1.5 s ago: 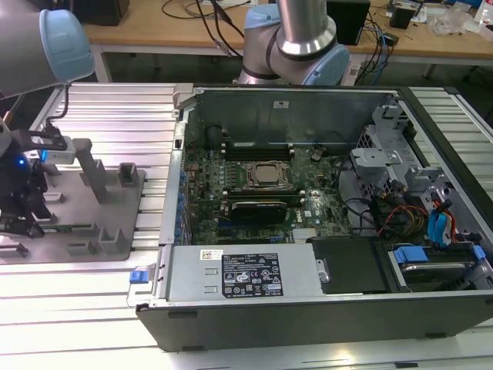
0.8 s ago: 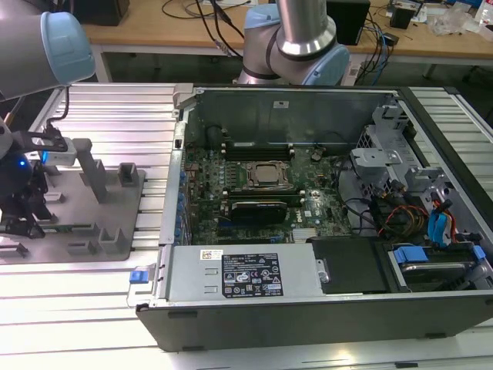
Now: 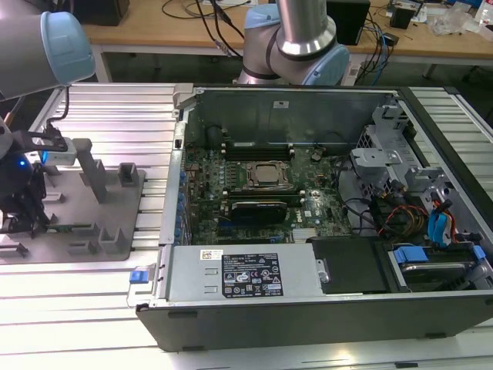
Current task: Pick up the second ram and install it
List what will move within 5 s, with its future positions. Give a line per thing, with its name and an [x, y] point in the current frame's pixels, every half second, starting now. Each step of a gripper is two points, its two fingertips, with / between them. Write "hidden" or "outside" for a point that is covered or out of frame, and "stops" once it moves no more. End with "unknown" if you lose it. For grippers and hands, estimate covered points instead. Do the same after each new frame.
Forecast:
green RAM stick: [50, 230] [50, 229] [49, 229] [49, 228] [49, 228] [49, 227] [48, 227] [47, 225] [46, 224] [43, 218] [39, 213]
gripper: [44, 236]/[42, 240] [45, 235]/[43, 240] [45, 235]/[43, 239] [44, 237]/[44, 237] [44, 237]/[44, 237] [43, 236]/[43, 236] [43, 236]/[43, 236] [43, 235]/[43, 235] [41, 233]/[41, 233] [37, 228]/[37, 228] [34, 224]/[34, 224]

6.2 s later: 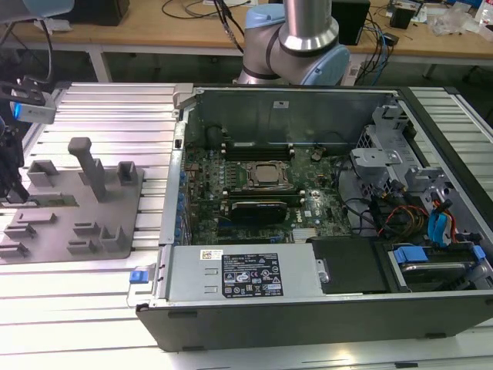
green RAM stick: [31, 201] [28, 198] [25, 194] [22, 190] [18, 184] [13, 178] [9, 171] [4, 163] [0, 156] [0, 145] [0, 134]
gripper: [25, 212]/[25, 212] [21, 207]/[21, 207] [19, 203]/[19, 203] [16, 200]/[16, 200] [13, 195]/[13, 195] [8, 188]/[8, 188] [3, 180]/[3, 180] outside outside outside outside

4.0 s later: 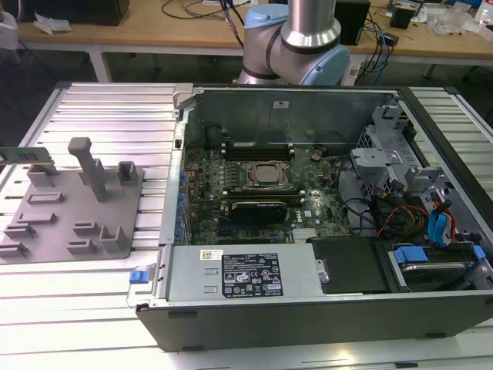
green RAM stick: [0, 156] [0, 145] [0, 134] [0, 124] [0, 121] [0, 119] [0, 116] [1, 116] [2, 116] [3, 116] [11, 116]
gripper: outside outside outside outside outside outside outside outside outside outside [7, 129]/[7, 129]

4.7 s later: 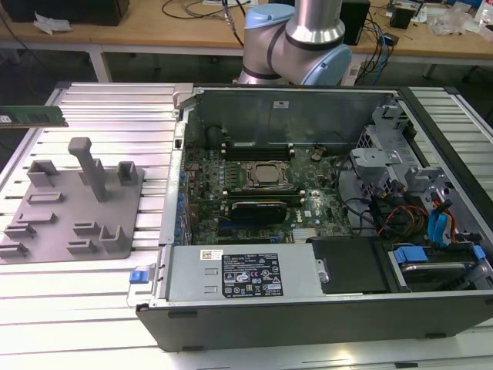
green RAM stick: [4, 116] [16, 116] [28, 116] [40, 116] [58, 116] [75, 116] [88, 116] [104, 116] [117, 116] [135, 116] [158, 116]
gripper: [1, 129]/[1, 129] [13, 129]/[13, 129] [28, 129]/[28, 129] [39, 129]/[39, 129] [52, 129]/[52, 129] [70, 128]/[70, 128] [85, 128]/[85, 128] [98, 128]/[98, 128] [115, 128]/[115, 128] [132, 128]/[132, 128] [154, 128]/[154, 128]

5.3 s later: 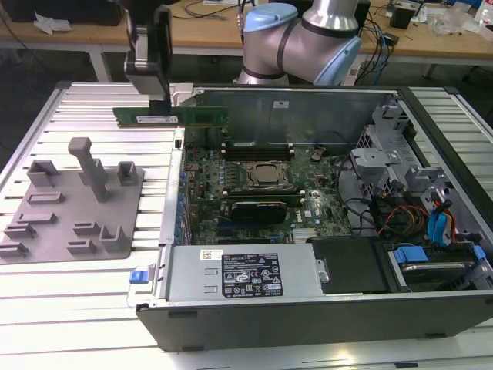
green RAM stick: [172, 116] [195, 117] [218, 117] [229, 120] [239, 123] [250, 126] [260, 129] [265, 135] [270, 141] [274, 145] [275, 145]
gripper: [164, 128]/[164, 128] [183, 128]/[183, 128] [208, 128]/[208, 128] [234, 129]/[234, 129] [237, 129]/[237, 129] [245, 133]/[245, 133] [251, 138]/[251, 138] [256, 143]/[256, 143] [259, 149]/[259, 149] [265, 153]/[265, 153] [268, 157]/[268, 157]

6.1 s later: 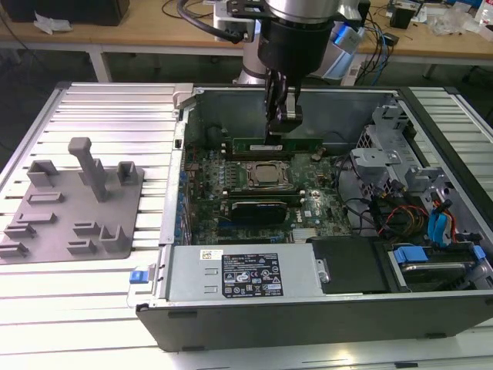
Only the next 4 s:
green RAM stick: [277, 146] [276, 148] [275, 149] [274, 151] [273, 152] [272, 153] [272, 154] stops
gripper: [268, 154]/[268, 154] [269, 151]/[269, 151] [267, 152]/[267, 152] [264, 157]/[264, 157] [263, 161]/[263, 161] [263, 162]/[263, 162] stops

